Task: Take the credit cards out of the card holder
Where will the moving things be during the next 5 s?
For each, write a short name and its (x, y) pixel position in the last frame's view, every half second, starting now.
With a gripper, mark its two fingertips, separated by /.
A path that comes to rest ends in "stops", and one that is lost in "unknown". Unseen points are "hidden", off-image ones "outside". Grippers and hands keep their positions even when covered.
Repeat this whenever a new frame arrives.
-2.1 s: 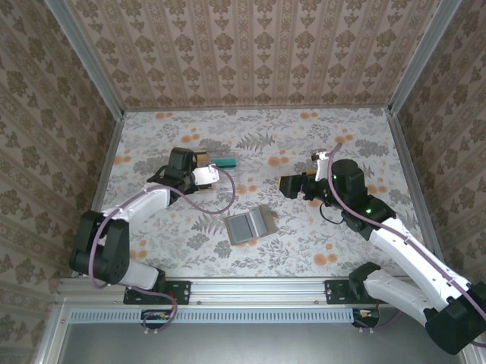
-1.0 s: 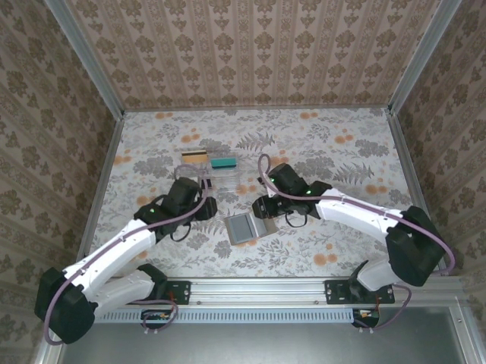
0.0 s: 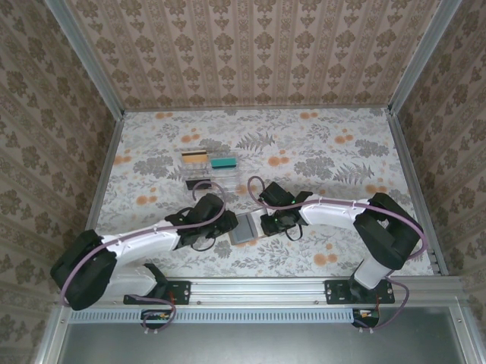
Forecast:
robot's left gripper: (227, 224)/(234, 221) (232, 226)/(238, 224) (234, 226)/(240, 223) (233, 228)/(239, 225) (233, 228)/(241, 224) (235, 223)/(243, 220) (233, 226)/(240, 224) (235, 227)/(242, 224) (237, 225)/(251, 220) (244, 222)/(257, 218) (257, 215)/(269, 212)
robot's right gripper: (266, 229)/(268, 229) (266, 229)/(268, 228) (266, 229)/(269, 228) (266, 229)/(268, 228) (266, 229)/(269, 228) (266, 229)/(268, 228) (266, 229)/(268, 228) (266, 229)/(268, 228) (266, 229)/(269, 228) (265, 229)/(269, 228) (278, 216)/(283, 215)

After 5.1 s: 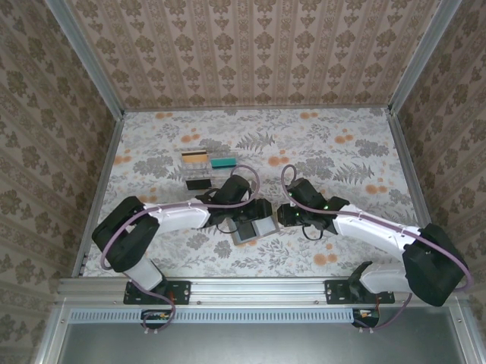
black credit card: (245, 228) (245, 228) (246, 227) (246, 227) (246, 227) (248, 227) (249, 226) (251, 226) (253, 225) (254, 225) (256, 220)
robot's left gripper: (258, 215)/(271, 212) (247, 216)/(255, 214) (238, 227)/(238, 227) stops
robot's right gripper: (280, 215)/(285, 215) (273, 219)/(278, 219) (256, 223)/(260, 222) (254, 225)/(258, 224) (254, 226)/(258, 225) (253, 226)/(257, 226) (255, 225)/(259, 225) (258, 225)/(258, 225) (260, 224)/(264, 224) (259, 223)/(261, 223) (267, 221)/(268, 221)

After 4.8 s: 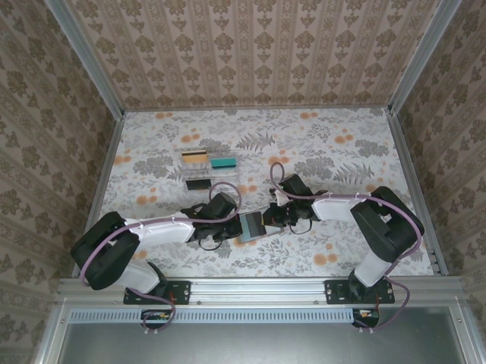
black credit card: (256, 224) (257, 214) (258, 204) (260, 194) (259, 196) (254, 197) (229, 198) (202, 203) hidden hidden hidden
robot's left gripper: (239, 231)/(239, 231) (238, 231)/(238, 231) (236, 210)/(245, 205) (248, 201)/(254, 197) (252, 198)/(254, 197) (251, 198)/(251, 198) (219, 190)/(219, 190) (198, 189)/(198, 189) stops
robot's right gripper: (263, 222)/(264, 223) (272, 217)/(272, 217) (276, 206)/(276, 206) (267, 193)/(267, 193) (266, 196)/(266, 196) (263, 196)/(273, 204) (268, 199)/(283, 206) (273, 197)/(290, 201) (276, 197)/(294, 200) stops

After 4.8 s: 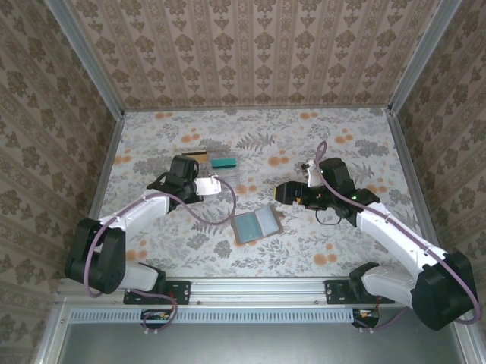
robot's left gripper: (198, 184)/(198, 184) (199, 186)/(199, 186) (198, 184)/(199, 189) (195, 176)/(197, 182) (195, 173)/(197, 179) (187, 161)/(194, 173) (186, 185)/(198, 186) (209, 214)/(218, 211) (227, 221)/(233, 219) (232, 227)/(238, 224) (234, 225)/(240, 223)
robot's right gripper: (275, 194)/(293, 198) (274, 192)/(293, 196) (275, 192)/(293, 196) (274, 191)/(292, 195) (274, 191)/(292, 195) (274, 194)/(290, 197) (266, 211)/(276, 211) (270, 224)/(274, 223) (266, 230)/(269, 229) stops

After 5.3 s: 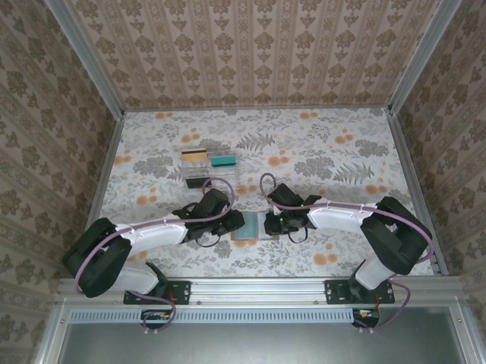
teal credit card: (245, 225) (246, 225) (246, 225) (246, 225) (247, 225) (249, 224) (252, 222) (254, 222) (256, 222) stops
robot's left gripper: (236, 224)/(242, 221) (238, 226)/(244, 223) (243, 224)/(253, 220) (237, 222)/(246, 218) (236, 227)/(245, 224) (241, 226)/(252, 222) (241, 225)/(259, 220) (242, 225)/(261, 220) (244, 226)/(262, 221) (248, 225)/(266, 220) (248, 224)/(267, 220)
robot's right gripper: (267, 230)/(270, 229) (267, 230)/(270, 229) (267, 230)/(270, 229) (267, 230)/(270, 230) (267, 230)/(269, 230) (267, 230)/(269, 230) (264, 230)/(270, 229) (272, 220)/(282, 220) (278, 227)/(282, 227) (277, 227)/(282, 227) (280, 223)/(291, 223)

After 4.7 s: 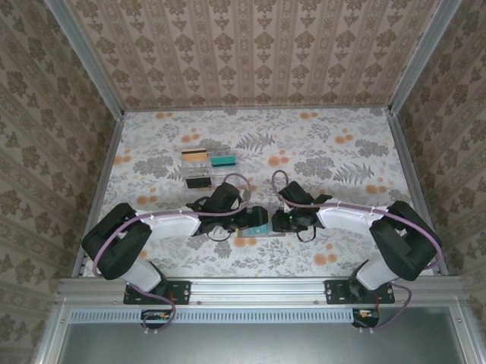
teal credit card: (258, 221) (258, 221) (254, 221) (254, 221) (255, 221) (257, 220) (263, 220) (268, 220) (274, 216) (265, 204) (258, 195)
robot's left gripper: (248, 225)/(267, 220) (247, 224)/(266, 220) (244, 222)/(247, 221) (243, 228)/(243, 228) (244, 228)/(244, 228) (244, 228)/(244, 228) (244, 228)/(244, 228) (243, 228)/(243, 228) (237, 225)/(244, 223) (232, 201)/(243, 194) (240, 195)/(246, 190)
robot's right gripper: (275, 227)/(282, 226) (281, 217)/(291, 218) (267, 219)/(272, 220) (262, 221)/(266, 222) (261, 222)/(264, 223) (267, 221)/(267, 221) (272, 221)/(272, 221) (275, 221)/(276, 221) (280, 216)/(280, 217) (276, 208)/(276, 208) (266, 196)/(266, 196)

